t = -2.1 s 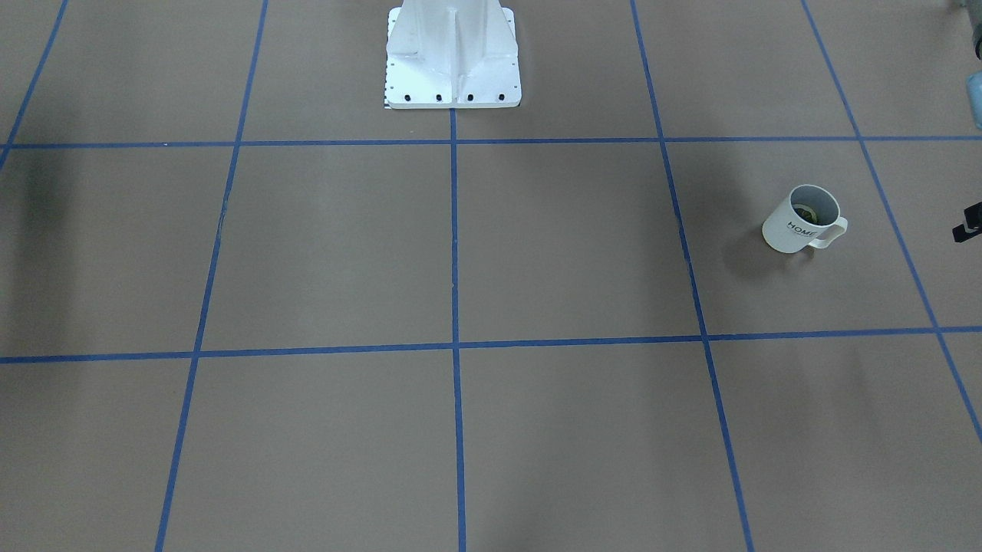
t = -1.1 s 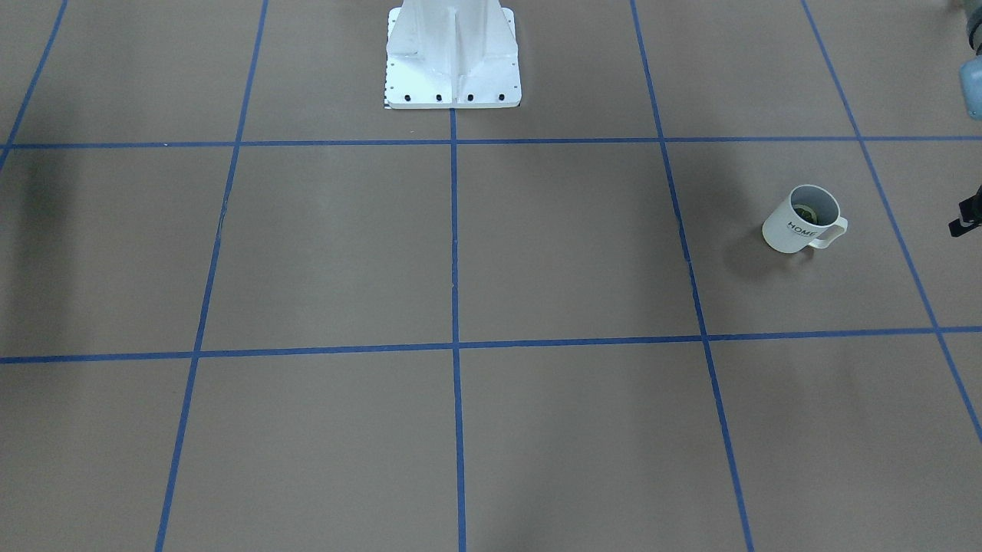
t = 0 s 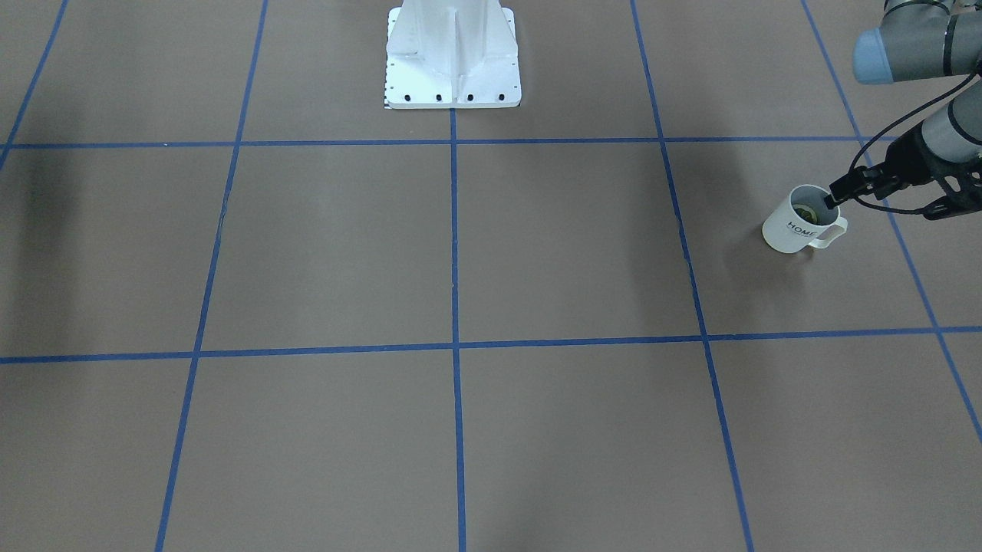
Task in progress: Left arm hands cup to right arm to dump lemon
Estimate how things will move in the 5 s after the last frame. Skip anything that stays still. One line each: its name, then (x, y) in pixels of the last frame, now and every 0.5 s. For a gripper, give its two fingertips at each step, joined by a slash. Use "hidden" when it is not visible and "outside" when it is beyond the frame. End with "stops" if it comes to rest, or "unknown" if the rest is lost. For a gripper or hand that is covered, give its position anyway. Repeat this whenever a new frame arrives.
white mug: (802, 219) (802, 219) (802, 219) (795, 220) (749, 218) (660, 213) (572, 207) (535, 215) (501, 224) (475, 210) (449, 197)
yellow-green lemon piece: (804, 215) (804, 215) (804, 215) (797, 215) (751, 214) (661, 208) (572, 203) (535, 210) (501, 218) (476, 203) (451, 189)
left gripper: outside outside outside outside outside outside (114, 305)/(186, 273) (234, 240)/(301, 212) (362, 172)/(422, 147) (369, 170)/(427, 147) (376, 168)/(432, 146)
right gripper: (825, 199)/(832, 207) (819, 199)/(825, 206) (812, 199)/(818, 206) (806, 201)/(812, 206) (764, 200)/(771, 204) (673, 194)/(681, 196) (581, 187)/(590, 189) (540, 192)/(549, 192) (501, 196)/(511, 195) (473, 183)/(482, 180) (445, 169)/(453, 166)

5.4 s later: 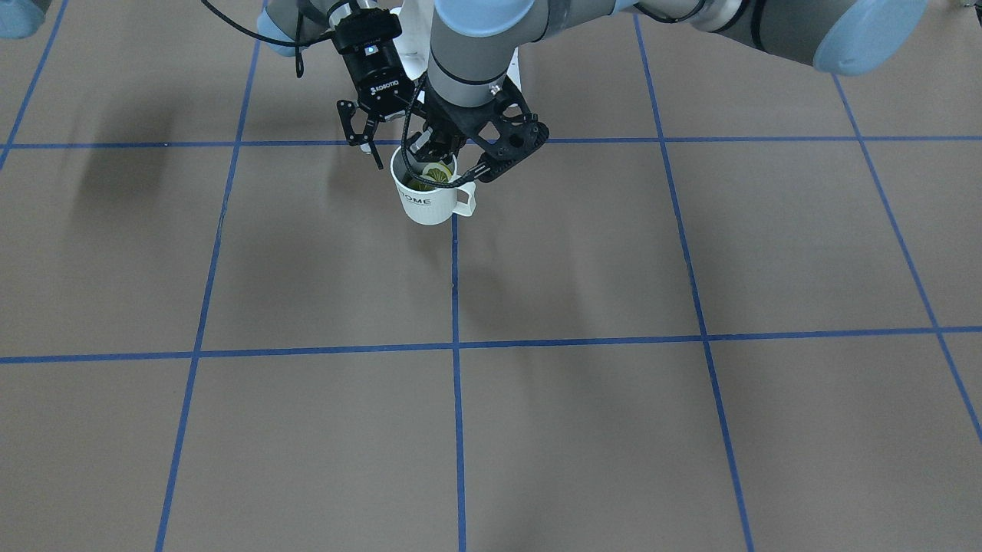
white mug: (430, 187) (420, 176) (416, 171) (413, 166) (409, 160) (406, 156) (406, 156) (382, 167) (321, 193) (289, 207) hidden
yellow-green lemon piece: (433, 178) (423, 164) (419, 159) (415, 155) (411, 151) (408, 149) (406, 150) (382, 162) (321, 191) (289, 207) hidden
left gripper: (381, 167)/(436, 146) (379, 170)/(434, 148) (378, 173)/(434, 151) (377, 174)/(433, 153) (377, 175)/(432, 154) (378, 177)/(431, 156) (378, 178)/(430, 158) (355, 190)/(409, 170) (293, 216)/(355, 197) (259, 230)/(325, 212) outside
right gripper: (424, 159)/(431, 155) (411, 148)/(419, 144) (405, 143)/(412, 139) (400, 139)/(407, 134) (395, 135)/(402, 129) (389, 130)/(397, 124) (384, 122)/(393, 117) (384, 118)/(393, 116) (393, 118)/(402, 121) (401, 124)/(411, 130) (410, 138)/(419, 144)

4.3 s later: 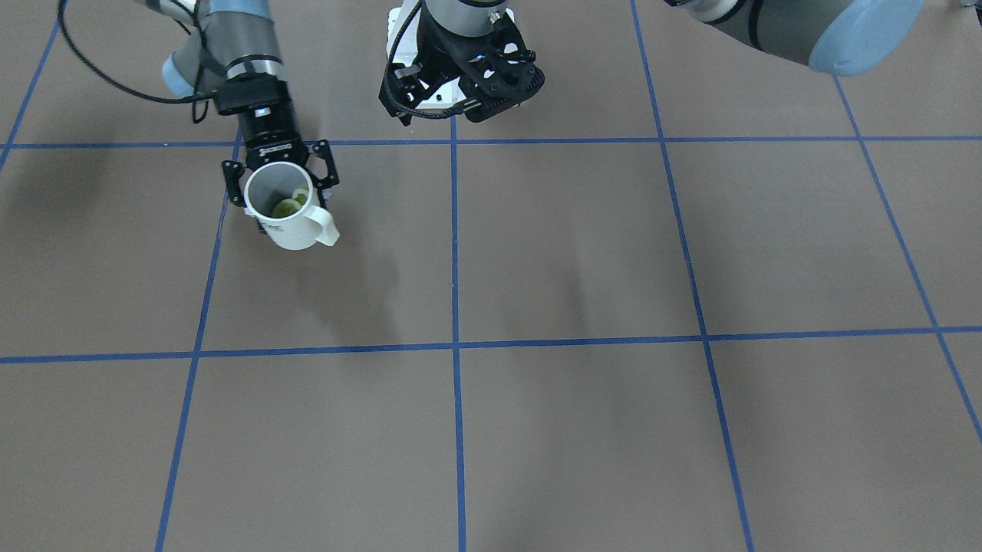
right gripper: (397, 118)/(407, 124) (406, 132)/(415, 138) (414, 144)/(424, 150) (414, 146)/(424, 152) (413, 145)/(422, 152) (414, 146)/(423, 153) (415, 147)/(424, 155) stops

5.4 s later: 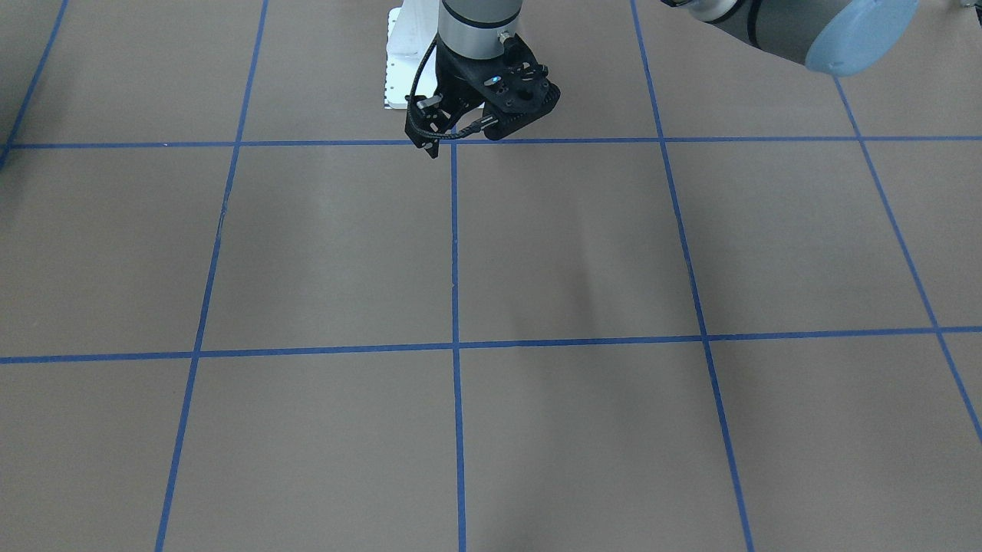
white mug: hidden hidden hidden (239, 294) (292, 268) (346, 242) (400, 215) stops
left gripper: outside outside outside (219, 291)/(287, 305) (268, 271)/(334, 278) (319, 251)/(384, 249) (370, 230)/(433, 221) (373, 227)/(436, 217) stops
right gripper: (425, 149)/(434, 156) (429, 161)/(438, 169) (433, 173)/(442, 181) (437, 185)/(446, 193) (418, 185)/(426, 191) (397, 184)/(406, 189) (377, 183)/(385, 187) (377, 180)/(385, 184) stops

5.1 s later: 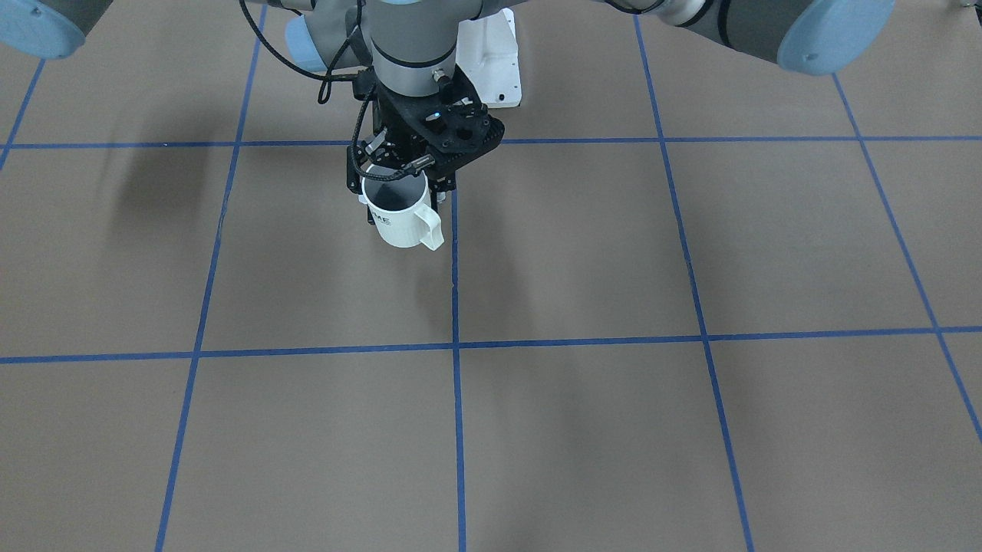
white mug: (400, 207) (415, 199) (429, 191) (443, 183) (554, 191) (668, 204) (783, 227) (803, 227) (813, 225) (820, 223) (821, 222)
left gripper: (370, 224)/(434, 213) (368, 225)/(436, 217) (366, 227)/(438, 220) (364, 228)/(440, 224) (304, 246)/(377, 239) (207, 259)/(282, 247) (34, 258)/(119, 240) (7, 242)/(65, 225) (0, 230)/(35, 213) (0, 222)/(17, 205) outside
right gripper: (379, 175)/(387, 178) (408, 168)/(416, 168) (437, 161)/(445, 159) (466, 154)/(475, 149) (579, 165)/(587, 162) (696, 182)/(703, 181) (814, 210)/(821, 208) (830, 213)/(837, 211) (836, 204)/(842, 205) (838, 187)/(844, 193) outside

